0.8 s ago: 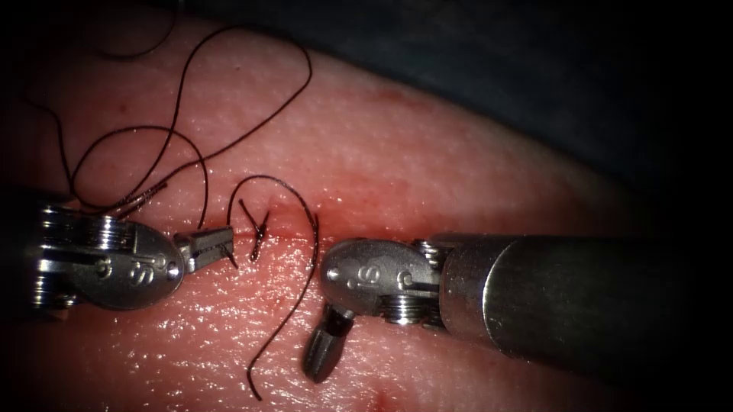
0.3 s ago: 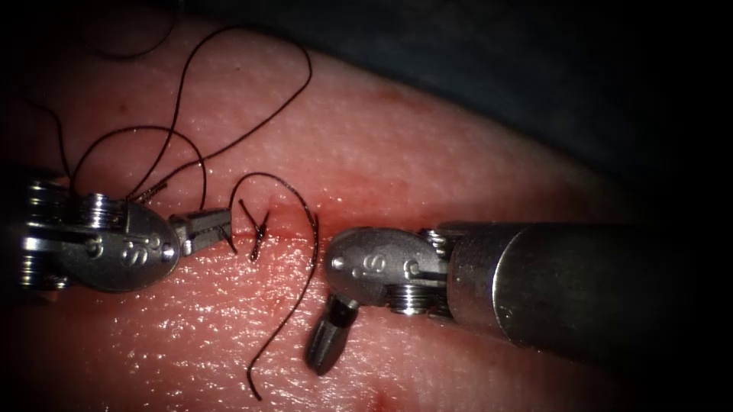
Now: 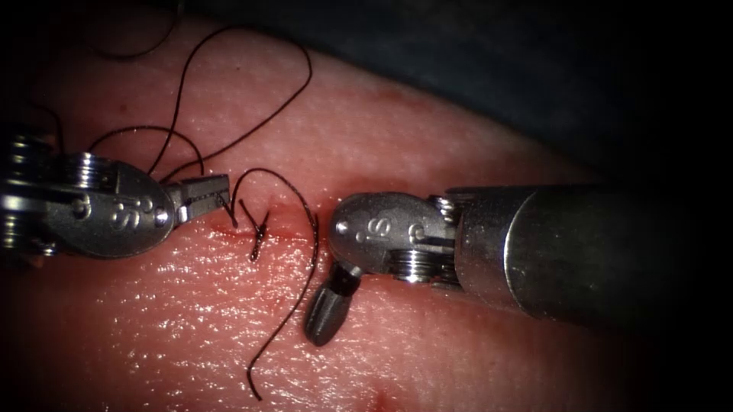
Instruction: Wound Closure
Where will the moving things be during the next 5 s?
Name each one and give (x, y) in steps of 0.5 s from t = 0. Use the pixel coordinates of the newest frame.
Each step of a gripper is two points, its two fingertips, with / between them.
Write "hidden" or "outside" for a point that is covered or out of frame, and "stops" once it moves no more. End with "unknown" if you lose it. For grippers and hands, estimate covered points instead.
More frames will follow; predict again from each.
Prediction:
black suture thread: (199, 166) (199, 166) (198, 166) (197, 166) (198, 170) (203, 169) (207, 167) (207, 171) (204, 173) (201, 177) (198, 182)
left gripper: (228, 180)/(230, 196) (234, 180)/(237, 197) (239, 180)/(244, 198) (245, 180)/(251, 199) (251, 227)/(257, 246) (254, 229)/(260, 244) (283, 205)/(287, 217) (282, 185)/(285, 199) (284, 183)/(287, 198) (271, 212)/(274, 227) (257, 241)/(260, 256)
right gripper: (310, 340)/(318, 344) (281, 307)/(287, 313) (252, 275)/(255, 282) (222, 243)/(223, 251) (219, 183)/(220, 191) (241, 159)/(241, 168) (271, 165)/(271, 174) (279, 214)/(282, 222) (269, 267)/(276, 275) (245, 295)/(274, 320) (221, 323)/(273, 365)

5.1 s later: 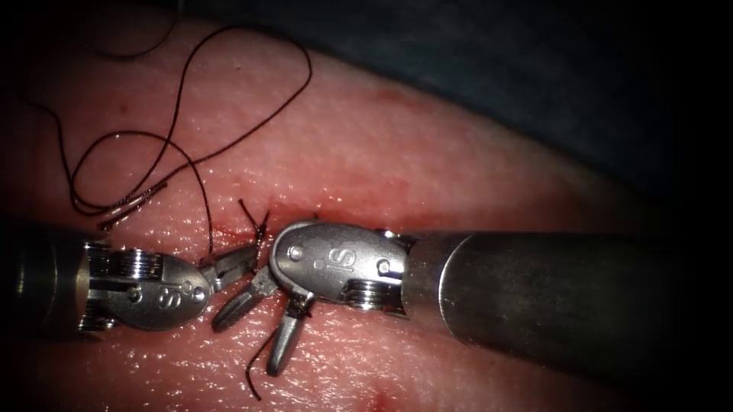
black suture thread: (197, 183) (196, 187) (196, 187) (196, 188) (197, 185) (198, 180) (196, 178) (187, 184) (180, 187) stops
left gripper: (254, 247)/(258, 262) (250, 258)/(254, 270) (242, 264)/(244, 278) (238, 267)/(240, 280) (239, 265)/(241, 279) (240, 278)/(243, 293) (242, 303)/(244, 318) outside outside outside outside
right gripper: (216, 328)/(273, 374) (207, 357)/(262, 398) (216, 361)/(266, 397) (232, 372)/(256, 389) (247, 362)/(254, 366) (271, 308)/(279, 316) (301, 257)/(311, 267) (312, 232)/(321, 241) (316, 212)/(324, 220) (316, 196)/(322, 204) (308, 181)/(314, 190)

